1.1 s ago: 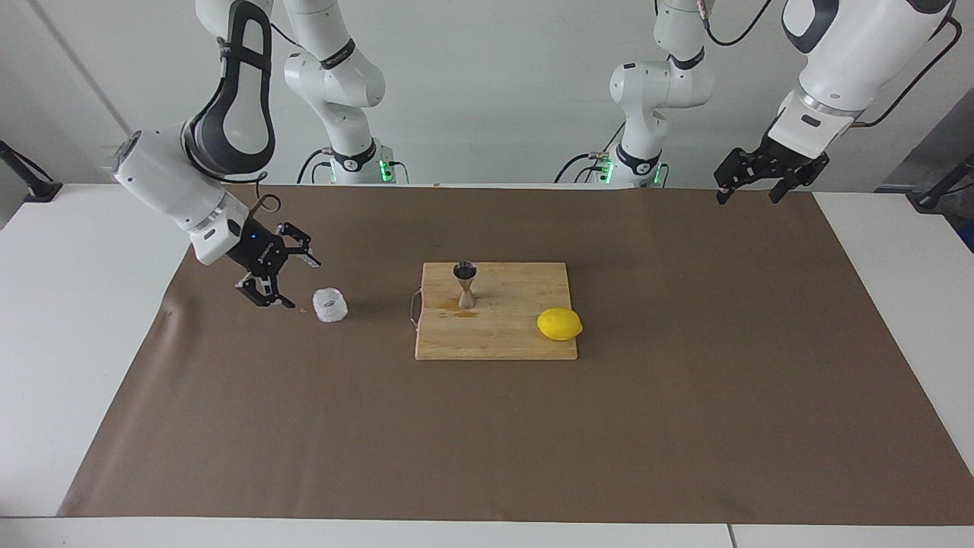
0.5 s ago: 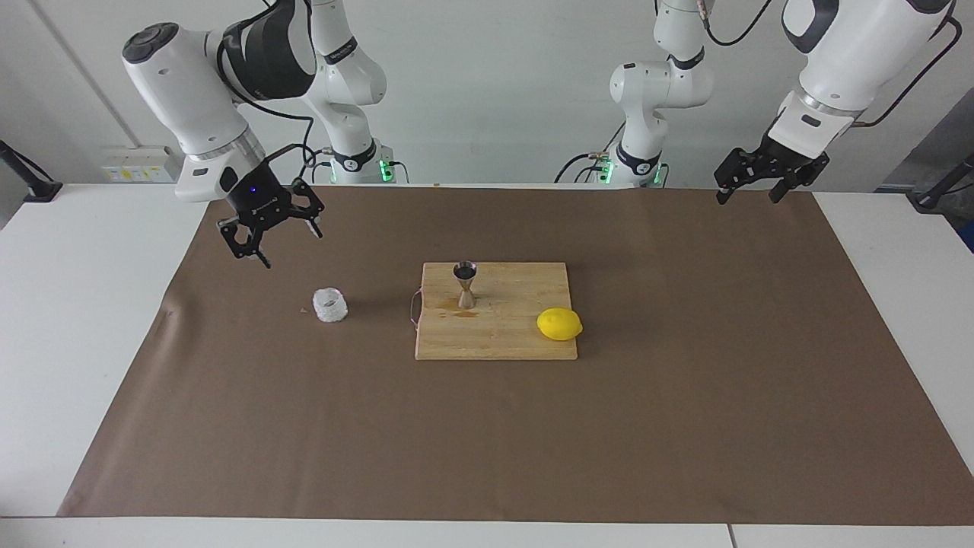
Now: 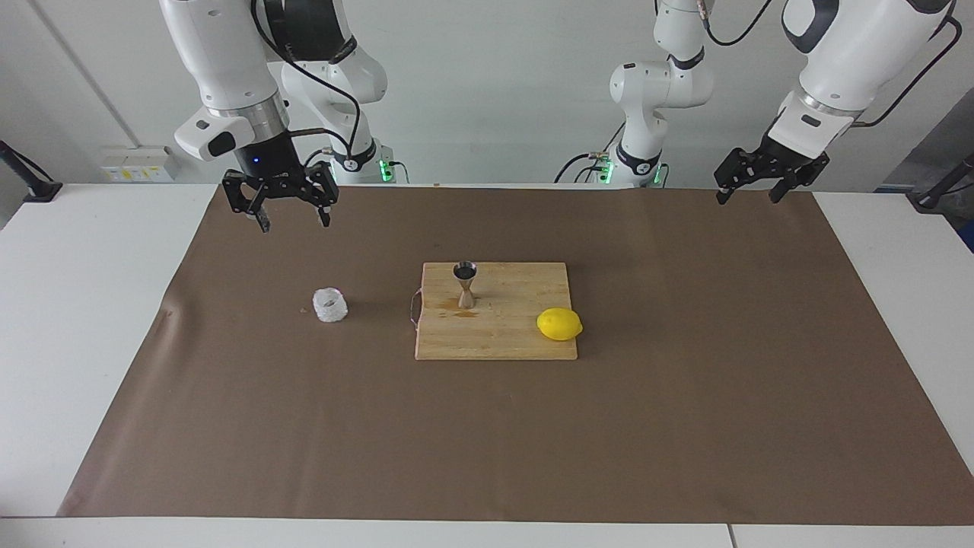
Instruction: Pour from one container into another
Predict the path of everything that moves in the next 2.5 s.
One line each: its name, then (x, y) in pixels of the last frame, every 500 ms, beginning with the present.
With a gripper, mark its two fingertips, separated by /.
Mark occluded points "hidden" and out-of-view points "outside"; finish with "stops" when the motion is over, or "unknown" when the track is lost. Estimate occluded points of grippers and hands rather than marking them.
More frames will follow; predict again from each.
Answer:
robot's right gripper: (269, 230)/(325, 224) (265, 209)/(318, 213) (255, 207)/(307, 215) (250, 203)/(301, 212) stops

